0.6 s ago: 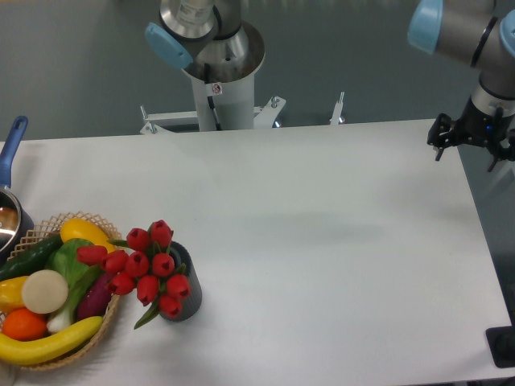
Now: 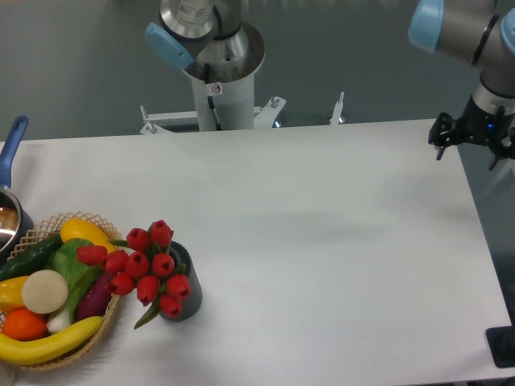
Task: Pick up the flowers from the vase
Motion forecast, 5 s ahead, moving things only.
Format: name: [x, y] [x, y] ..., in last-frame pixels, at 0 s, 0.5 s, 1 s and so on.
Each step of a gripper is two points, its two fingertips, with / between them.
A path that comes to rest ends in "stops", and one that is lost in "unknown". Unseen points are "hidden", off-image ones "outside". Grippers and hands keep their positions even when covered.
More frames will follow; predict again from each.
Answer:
gripper: [489, 164]/[440, 155] [481, 165]/[432, 159] [417, 188]/[367, 179] [345, 205]/[296, 183] [264, 259]/[224, 224] [214, 255]/[179, 215] [197, 280]/[166, 238] [177, 282]/[148, 238] [156, 270]/[149, 258] [165, 266]/[165, 266] [164, 259]/[164, 259]

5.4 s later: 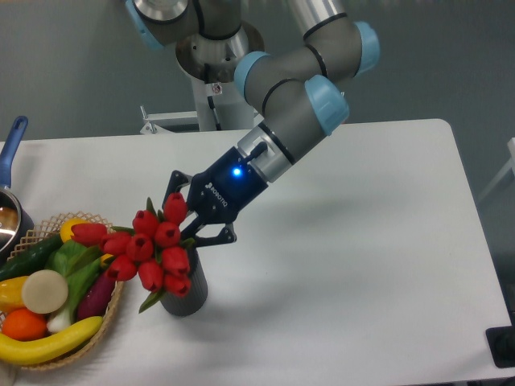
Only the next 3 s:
red tulip bouquet: [149, 252] [171, 228] [214, 202] [287, 184] [346, 198] [399, 219] [405, 232]
gripper: [158, 248]/[158, 248] [180, 229]/[180, 229] [210, 208]/[210, 208] [271, 192]/[271, 192] [357, 204]/[357, 204] [402, 214]/[402, 214] [400, 209]/[398, 208]

